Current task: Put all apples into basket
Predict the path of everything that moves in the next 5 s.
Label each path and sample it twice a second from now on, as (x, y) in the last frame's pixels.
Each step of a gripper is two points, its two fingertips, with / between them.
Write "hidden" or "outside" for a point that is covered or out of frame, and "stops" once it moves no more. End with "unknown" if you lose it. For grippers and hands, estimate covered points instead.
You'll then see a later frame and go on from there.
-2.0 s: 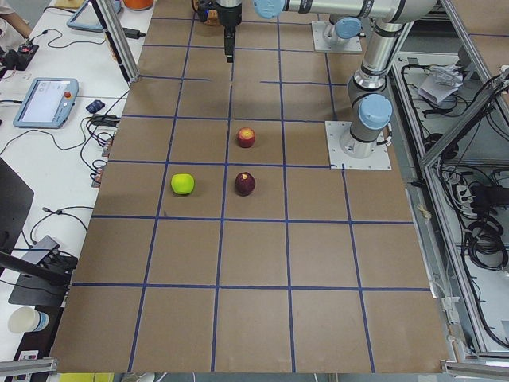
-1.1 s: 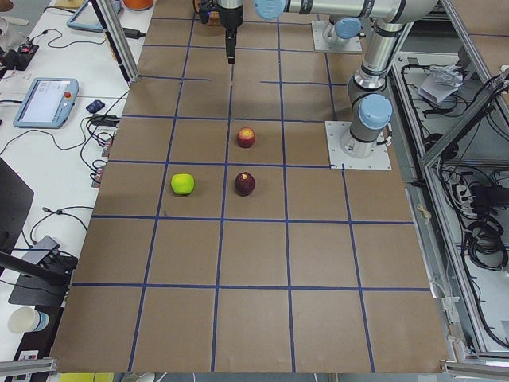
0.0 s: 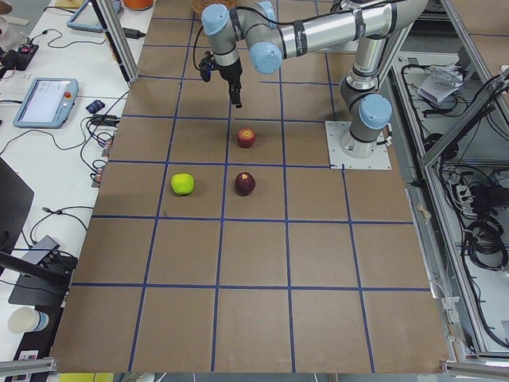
red-yellow apple: (246, 138) (246, 138) (246, 138) (246, 138) (245, 137) (244, 137) (239, 114) (231, 89) (225, 73) (224, 75) (224, 77)
robot's left gripper: (240, 106)/(239, 89) (240, 139)/(241, 120) (243, 143)/(243, 125) (244, 143)/(244, 125) (246, 146)/(246, 128) (243, 148)/(243, 132) (238, 127)/(237, 113) (227, 89)/(227, 77) (223, 80)/(223, 68) (224, 81)/(223, 68) (214, 83)/(213, 68)

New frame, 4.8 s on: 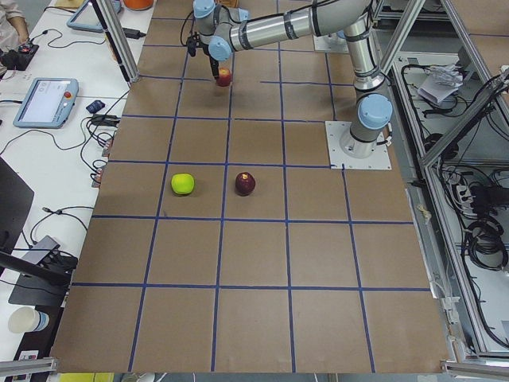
dark red apple: (245, 184) (245, 184) (245, 184) (244, 183) (242, 179) (239, 176) (236, 161) (231, 127) (226, 93) (222, 74) (221, 76)
robot's left gripper: (218, 79)/(216, 65) (211, 105)/(211, 89) (227, 156)/(228, 138) (235, 183)/(237, 163) (245, 192)/(247, 173) (246, 192)/(248, 174) (232, 170)/(235, 154) (215, 121)/(220, 107) (219, 91)/(222, 77) (225, 82)/(227, 70) (226, 83)/(227, 71)
robot's right gripper: outside (238, 5)/outside (226, 33)/(232, 24) (220, 59)/(227, 49) (220, 73)/(228, 63) (220, 81)/(228, 71) (221, 82)/(227, 73) (216, 60)/(223, 52) (217, 12)/(222, 3) outside outside

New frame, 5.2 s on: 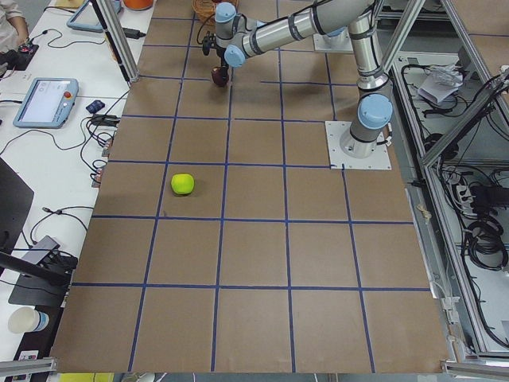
dark red apple: (220, 76) hidden hidden hidden hidden (224, 77) (224, 77) (224, 77) (221, 48) (217, 9) hidden
green apple: (182, 184) (182, 184) (182, 184) (182, 184) (182, 184) (182, 184) (182, 184) (181, 163) (190, 127) (203, 88) (214, 74)
robot's left gripper: (224, 81)/(226, 67) (209, 75)/(211, 60) (191, 118)/(196, 100) (187, 168)/(193, 147) (185, 189)/(192, 168) (183, 191)/(189, 170) (181, 194)/(187, 173) (179, 177)/(184, 160) (191, 133)/(193, 117) (205, 96)/(205, 81) (217, 78)/(217, 67)
robot's right gripper: outside (215, 5)/outside (215, 1)/outside (209, 8)/(216, 0) (212, 45)/(221, 35) (215, 70)/(225, 61) (219, 79)/(228, 69) (222, 85)/(231, 75) (218, 71)/(226, 62) (216, 17)/(223, 9) outside

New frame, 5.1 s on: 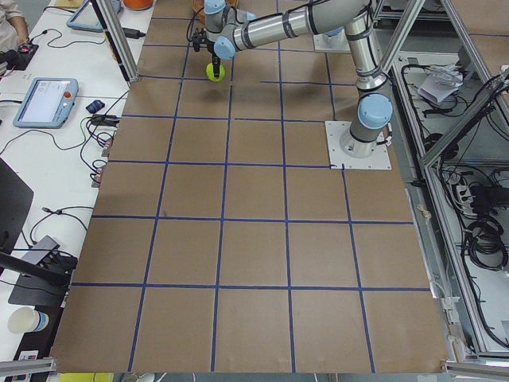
robot's left gripper: (217, 78)/(217, 67) (219, 77)/(219, 64) (214, 72)/(215, 59) (215, 67)/(217, 52) (222, 67)/(225, 51) (220, 63)/(223, 47) (224, 64)/(225, 48) (229, 65)/(229, 50) stops
robot's right gripper: outside outside outside outside outside outside outside (213, 26)/(220, 17) (213, 62)/(219, 53) (220, 77)/(225, 66) (222, 84)/(226, 73)

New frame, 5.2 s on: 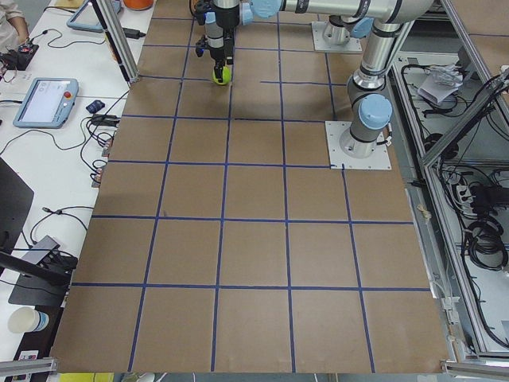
robot's right gripper: (221, 83)/(224, 72) (214, 67)/(217, 57) (209, 15)/(213, 6) outside (213, 5)/outside (214, 11)/(217, 3) (213, 9)/outside outside outside outside outside

